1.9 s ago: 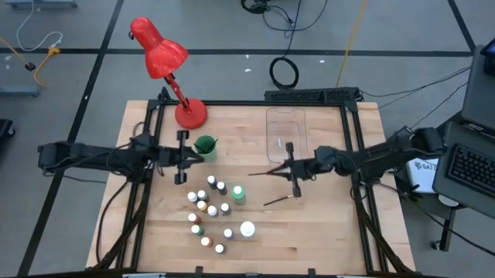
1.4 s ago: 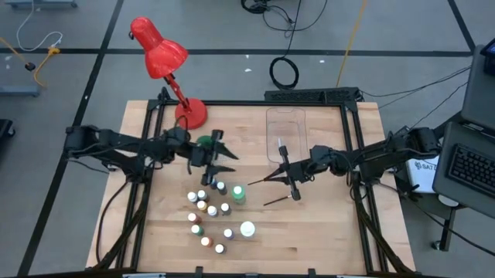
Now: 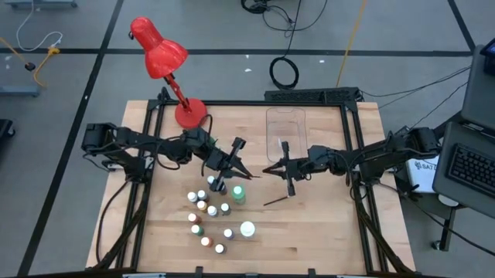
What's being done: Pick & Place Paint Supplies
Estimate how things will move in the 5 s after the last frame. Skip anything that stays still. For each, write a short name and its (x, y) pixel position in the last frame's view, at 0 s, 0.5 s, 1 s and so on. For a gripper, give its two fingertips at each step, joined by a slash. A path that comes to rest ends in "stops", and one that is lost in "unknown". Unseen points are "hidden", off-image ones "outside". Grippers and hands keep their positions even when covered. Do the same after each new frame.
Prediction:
thin dark paintbrush: (247, 176) (220, 148) (207, 133) (204, 133) (203, 137) (202, 141) (201, 145) stops
robot's left gripper: (251, 178)/(250, 178) (224, 149)/(224, 149) (205, 127)/(205, 127) (204, 128)/(204, 128) (206, 130)/(206, 130) (210, 132)/(211, 134) (208, 130)/(211, 136) (204, 138)/(204, 139) stops
robot's right gripper: (262, 170)/(262, 170) (264, 177)/(264, 173) (274, 196)/(273, 192) (284, 190)/(283, 186) (284, 190)/(283, 186) (284, 190)/(283, 186) (284, 190)/(283, 186) (273, 186)/(273, 183) (291, 201)/(291, 200) (296, 200)/(296, 191) (295, 197)/(295, 189)

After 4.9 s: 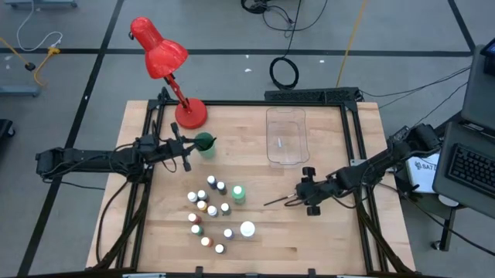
black paintbrush with silver ferrule: (279, 200) (279, 200) (279, 200) (279, 199) (278, 201) (278, 204) (274, 190) (259, 184) (242, 181) (225, 178) (221, 180)
robot's left gripper: (204, 139)/(205, 141) (204, 139)/(205, 141) (204, 139)/(205, 140) (204, 139)/(205, 140) (205, 141)/(205, 142) (205, 144)/(206, 145) (205, 159)/(205, 160) (204, 158)/(204, 159) (198, 179)/(197, 182) (214, 174)/(210, 190) (206, 191)/(200, 206)
robot's right gripper: (295, 197)/(295, 189) (294, 197)/(294, 191) (294, 195)/(294, 191) (295, 197)/(295, 196) (291, 200)/(291, 200) (293, 202)/(293, 202) (283, 187)/(283, 187) (261, 188)/(261, 188) (241, 170)/(241, 170) (236, 172)/(236, 172) (236, 171)/(236, 171)

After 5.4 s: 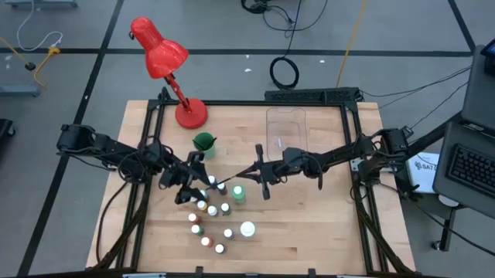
black paintbrush with silver ferrule: (220, 183) (221, 182) (221, 184) (224, 177) (227, 169) stops
robot's left gripper: (209, 186)/(204, 200) (220, 188)/(214, 200) (222, 196)/(219, 201) (224, 190)/(224, 191) (212, 173)/(212, 173) (204, 160)/(204, 160) (206, 156)/(206, 156) stops
robot's right gripper: (237, 175)/(237, 175) (237, 174)/(237, 174) (237, 174)/(237, 174) (237, 174)/(237, 174) (249, 185)/(249, 184) (273, 198)/(273, 198) (260, 183)/(260, 180) (239, 192)/(236, 179) (237, 193)/(233, 182) (237, 193)/(234, 184) (236, 188)/(234, 183)

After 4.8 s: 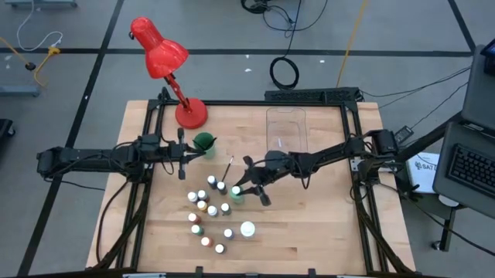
large green paint bottle: (237, 195) (248, 170) (267, 137) (279, 116) stops
robot's right gripper: (235, 192)/(233, 187) (252, 160)/(252, 153) (275, 113)/(277, 108) (279, 108)/(283, 104) (274, 107)/(277, 103) (271, 108)/(278, 101) (269, 140)/(268, 126) (262, 203)/(255, 185) (250, 226)/(241, 210) (248, 226)/(239, 210) (251, 232)/(242, 216)

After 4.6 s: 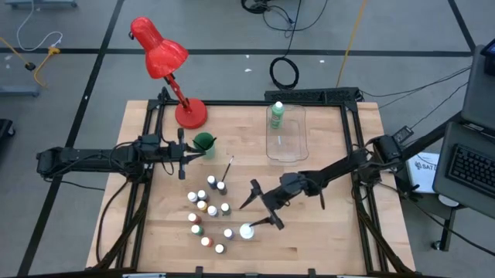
large white paint bottle: (247, 232) (247, 232) (248, 227) (252, 215) (257, 203) (265, 180) (281, 142) (290, 118) stops
robot's right gripper: (249, 225)/(239, 209) (252, 234)/(242, 217) (248, 234)/(240, 218) (245, 239)/(237, 225) (244, 232)/(240, 226) (278, 148)/(280, 141) (283, 113)/(286, 108) (290, 106)/(294, 102) (292, 102)/(296, 99) (286, 103)/(290, 100) (287, 102)/(293, 95)

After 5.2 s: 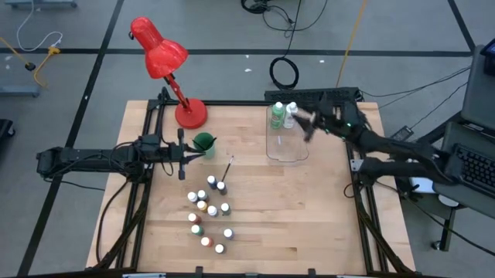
robot's left gripper: (206, 153)/(206, 154) (206, 146)/(206, 146) (205, 143)/(205, 143) (198, 144)/(198, 144) (192, 148)/(192, 148) (192, 143)/(192, 144) (192, 144)/(192, 144) (192, 144)/(192, 144) (192, 143)/(192, 144) (189, 139)/(189, 140) (204, 150)/(204, 152)
robot's right gripper: (291, 112)/(295, 104) (305, 148)/(305, 147) (304, 160)/(304, 160) (303, 167)/(303, 167) (308, 170)/(308, 169) stops

